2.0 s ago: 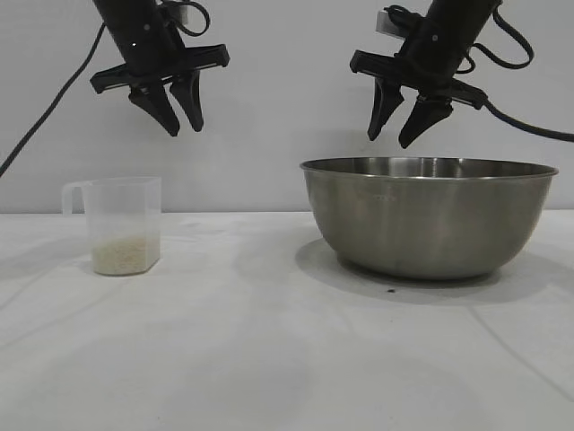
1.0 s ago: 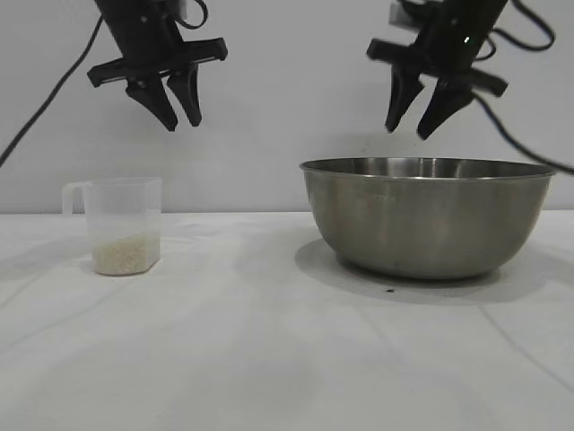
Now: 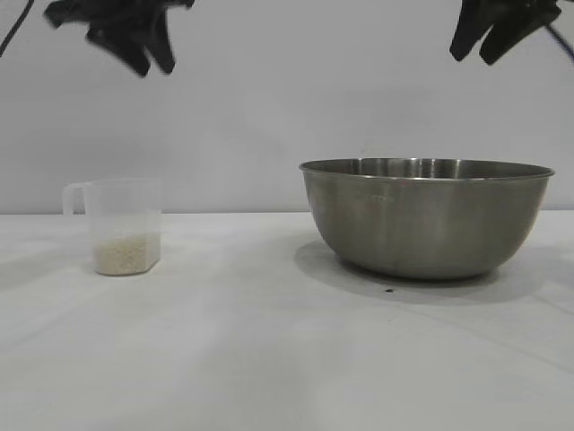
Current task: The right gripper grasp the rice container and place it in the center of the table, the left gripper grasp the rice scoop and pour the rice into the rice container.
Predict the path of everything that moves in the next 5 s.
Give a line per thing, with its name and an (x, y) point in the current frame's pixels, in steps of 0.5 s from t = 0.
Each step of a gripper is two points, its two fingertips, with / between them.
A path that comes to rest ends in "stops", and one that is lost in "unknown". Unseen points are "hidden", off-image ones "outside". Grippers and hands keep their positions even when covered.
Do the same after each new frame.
stainless steel bowl: (427, 214) (427, 214) (427, 214) (380, 225) (343, 235) (335, 237) stops
clear plastic measuring cup: (121, 224) (121, 224) (121, 224) (121, 224) (121, 224) (121, 224) (121, 224) (124, 225) (128, 225) (145, 222) (177, 160)
left gripper: (143, 75)/(169, 73) (107, 119)/(135, 119) (106, 120)/(134, 120) (105, 123)/(133, 124) (83, 107)/(112, 109) (26, 126)/(49, 127) (18, 219)/(33, 210) (53, 255)/(65, 237) (90, 227)/(100, 208) (112, 217)/(123, 197) (158, 130)/(169, 112)
right gripper: (457, 60)/(489, 64) (476, 121)/(508, 123) (499, 176)/(534, 178) (466, 192)/(493, 190) (430, 196)/(463, 193) (473, 90)/(522, 91) outside outside outside outside outside

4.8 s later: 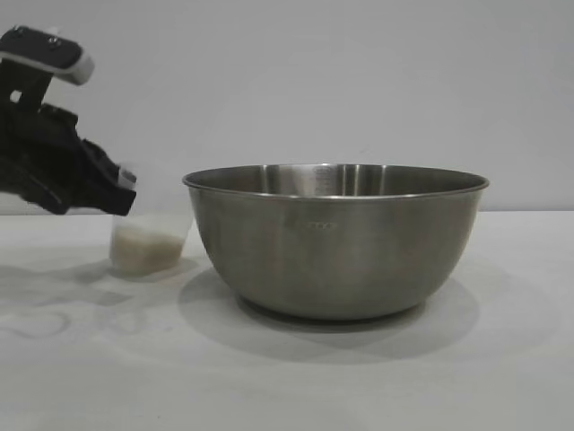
clear plastic measuring cup: (153, 221) (203, 95) (264, 140) (296, 113) (313, 101) (190, 108) (115, 175) (108, 232) (113, 236) stops
left gripper: (124, 211)/(135, 190) (195, 43)/(207, 28) (277, 84)/(298, 78) (320, 62)/(344, 56) (327, 44)/(350, 40) (175, 80)/(189, 65) (87, 158)/(97, 138) (62, 206)/(72, 187) outside outside outside

